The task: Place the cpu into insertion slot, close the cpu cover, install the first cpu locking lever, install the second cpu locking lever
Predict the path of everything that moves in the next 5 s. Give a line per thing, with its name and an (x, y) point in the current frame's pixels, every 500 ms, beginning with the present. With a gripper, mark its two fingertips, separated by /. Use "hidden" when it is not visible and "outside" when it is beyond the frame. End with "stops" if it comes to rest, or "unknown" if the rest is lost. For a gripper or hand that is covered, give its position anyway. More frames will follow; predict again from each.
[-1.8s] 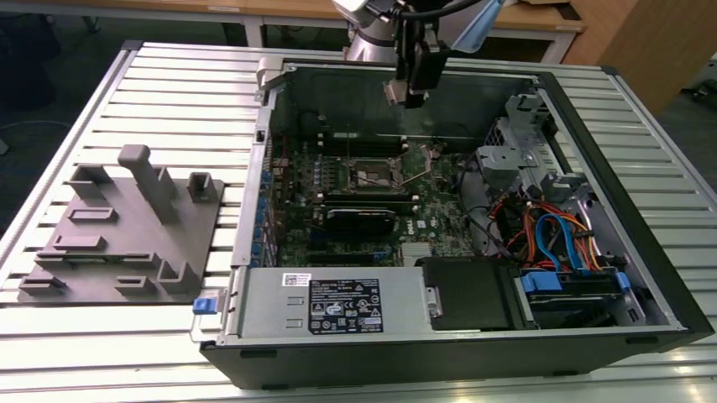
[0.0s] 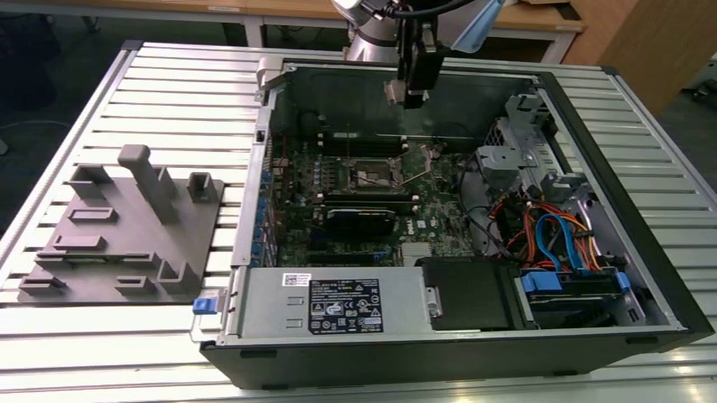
silver CPU chip: (406, 91) (406, 91) (406, 91) (406, 91) (406, 92) (405, 94) (404, 96) (403, 99) (402, 101) stops
gripper: (409, 117)/(403, 94) (409, 117)/(403, 94) (409, 117)/(403, 94) (409, 117)/(403, 94) (409, 118)/(403, 95) (408, 119)/(402, 96) (408, 120)/(402, 97) (407, 122)/(402, 100) (405, 126)/(399, 103) (403, 130)/(398, 107) (402, 132)/(397, 109)

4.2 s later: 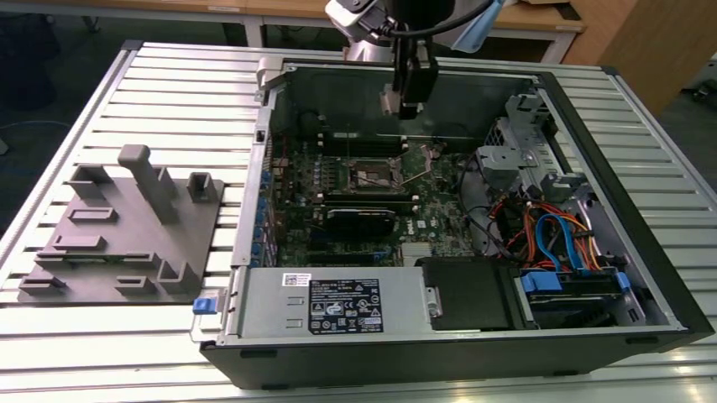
silver CPU chip: (401, 102) (401, 104) (400, 106) (399, 108) (399, 110) (398, 111) stops

